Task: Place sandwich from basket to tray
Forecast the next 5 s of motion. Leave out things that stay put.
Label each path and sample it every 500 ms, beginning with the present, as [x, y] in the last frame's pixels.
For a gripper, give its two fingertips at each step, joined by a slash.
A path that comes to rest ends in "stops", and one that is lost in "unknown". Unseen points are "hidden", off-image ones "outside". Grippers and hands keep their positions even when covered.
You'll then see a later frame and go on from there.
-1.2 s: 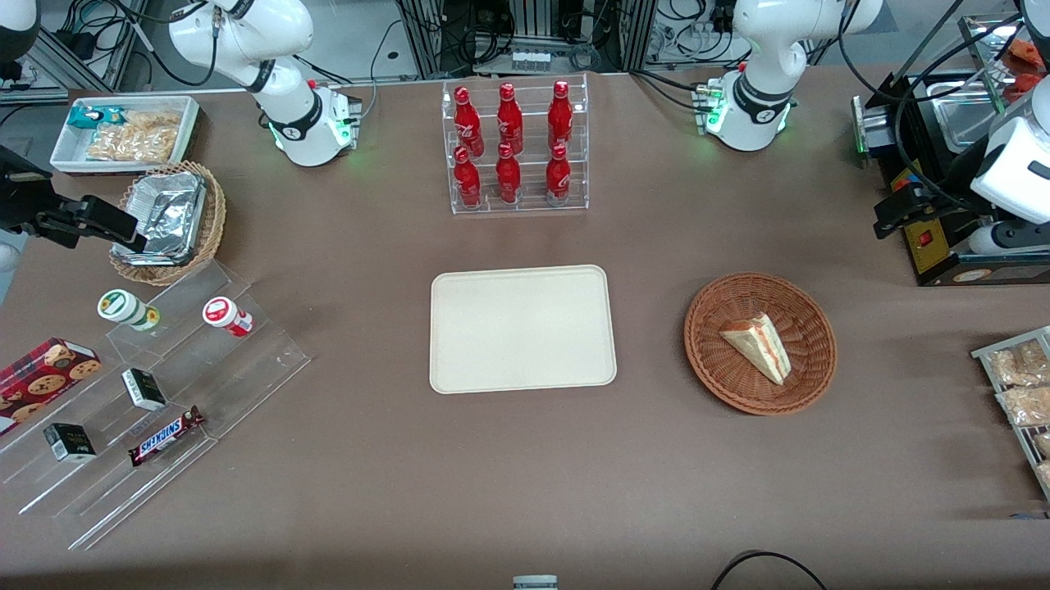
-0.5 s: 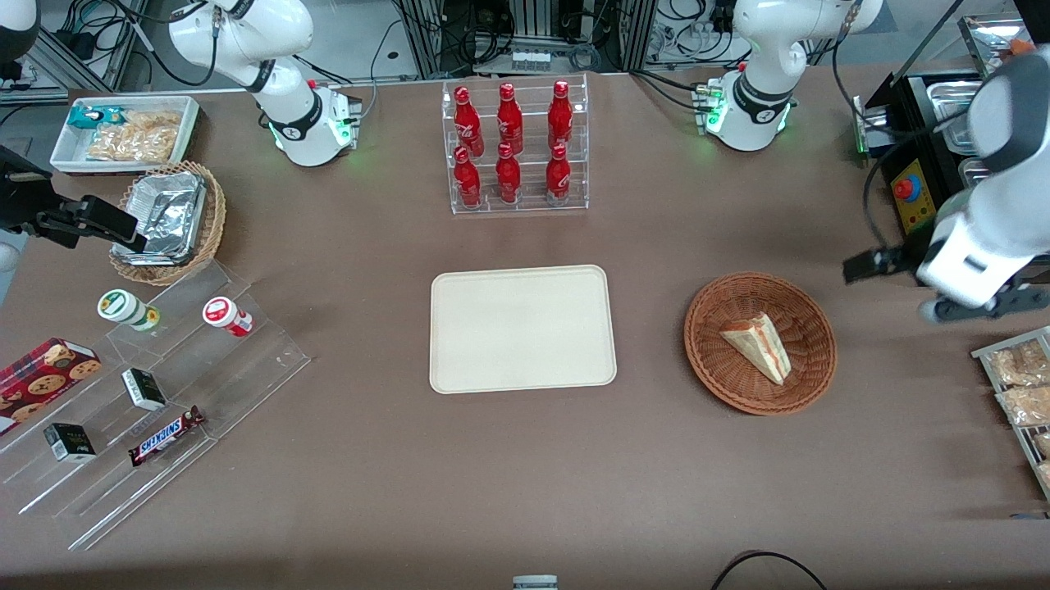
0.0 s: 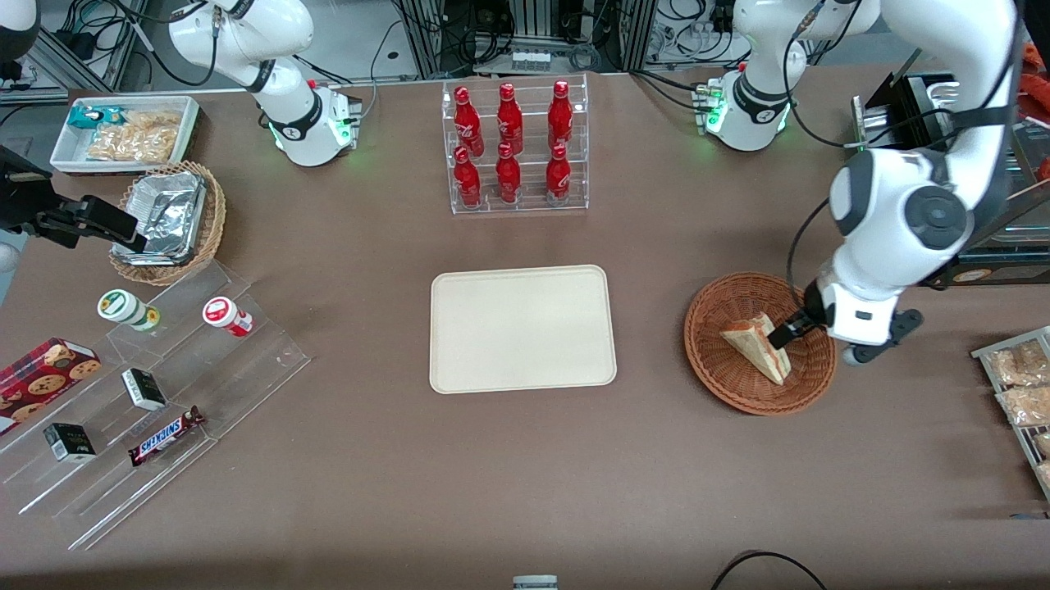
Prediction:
triangular sandwich: [760, 346] [760, 349] [760, 351] [767, 335] [672, 316] [575, 320] [522, 326] stops
gripper: [777, 344]/[815, 318] [752, 336]/[783, 309] [745, 347]/[767, 327] [775, 331]/[784, 323] [669, 285]/[678, 282] [549, 297]/[557, 296] [517, 300]/[524, 300] [523, 311]/[531, 311] [517, 317]/[554, 313] [645, 282]/[700, 261] [788, 240]/[850, 225]

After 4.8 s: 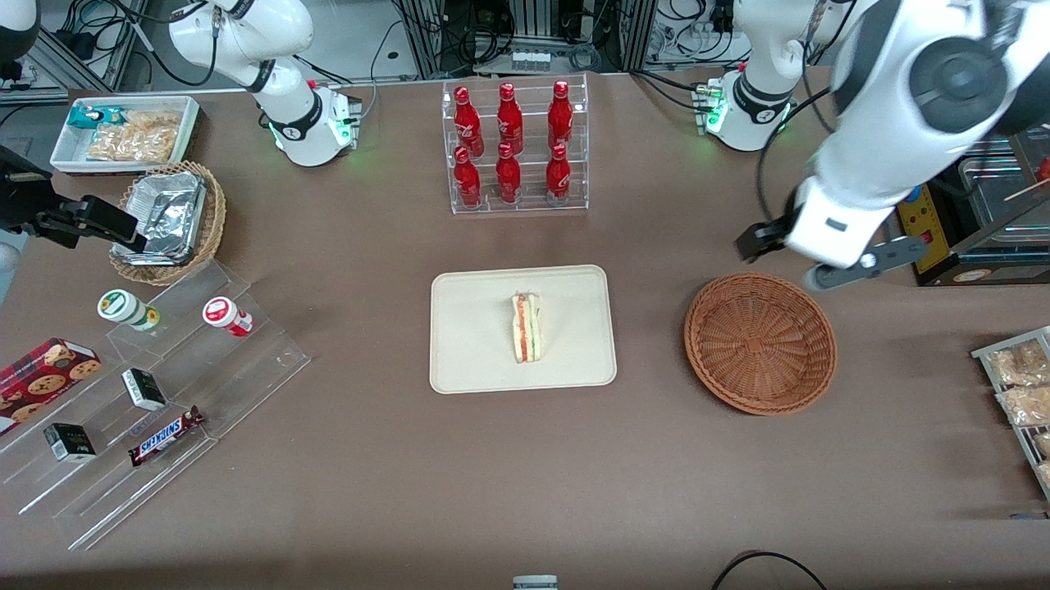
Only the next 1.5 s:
gripper: [751, 257]/[810, 237] [862, 210]/[927, 200] [904, 216]/[973, 209] [908, 241]/[978, 236]

